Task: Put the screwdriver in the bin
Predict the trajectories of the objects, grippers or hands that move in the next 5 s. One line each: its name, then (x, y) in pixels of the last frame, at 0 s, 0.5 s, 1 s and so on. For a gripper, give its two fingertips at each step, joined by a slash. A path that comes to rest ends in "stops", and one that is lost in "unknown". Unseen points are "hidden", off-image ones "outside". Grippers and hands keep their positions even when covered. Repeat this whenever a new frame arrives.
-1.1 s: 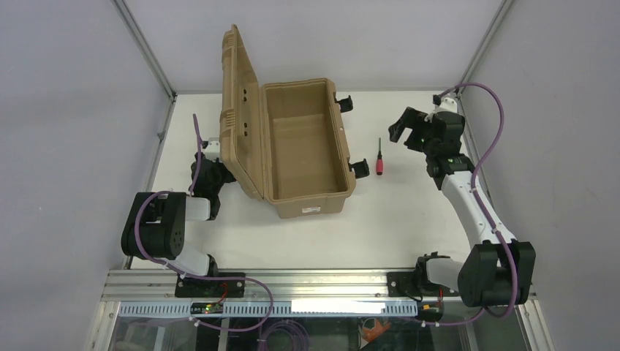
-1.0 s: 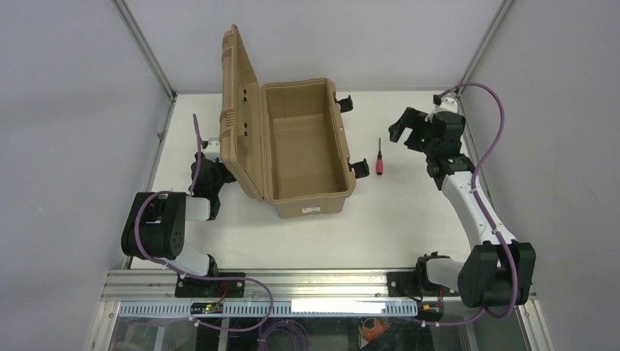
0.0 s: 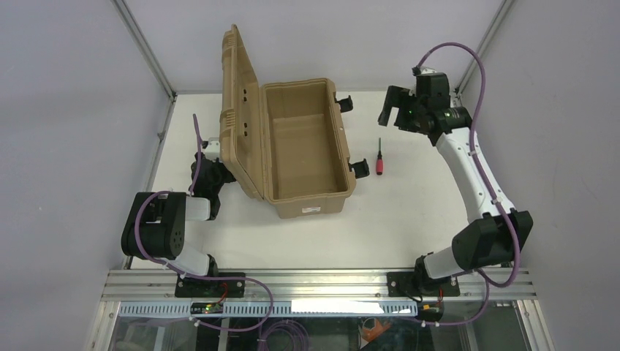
red-handled screwdriver: (380, 159) (380, 159) (380, 159) (380, 159) (380, 159) (380, 158) (383, 147) (380, 124) (364, 116) (340, 125) (315, 134)
right gripper: (382, 124)/(401, 129) (371, 136)/(395, 139) (367, 152)/(394, 156) (368, 163)/(389, 165) (373, 167)/(384, 168) (375, 165)/(383, 166) (378, 154)/(387, 155) (375, 131)/(384, 132) (359, 123)/(368, 123) (335, 132)/(343, 132) (310, 141)/(319, 141)

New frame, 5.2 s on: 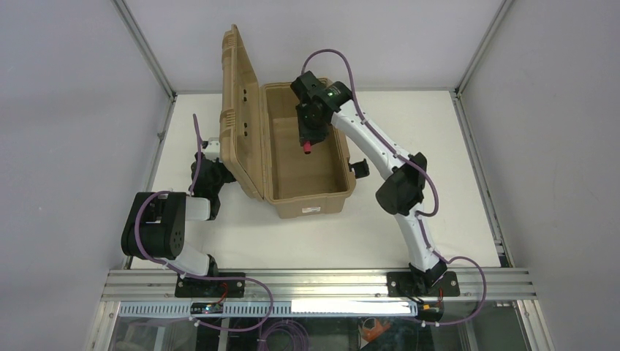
red-handled screwdriver: (307, 137) (308, 150) (306, 157) stops
right gripper: (302, 144)/(311, 143) (303, 158)/(313, 157) (302, 165)/(310, 164) (299, 166)/(310, 166) (296, 166)/(311, 166) (297, 147)/(318, 146) (299, 127)/(325, 126) (334, 106)/(361, 106) (373, 112)/(397, 115) (383, 132)/(405, 137) (384, 148)/(404, 153)

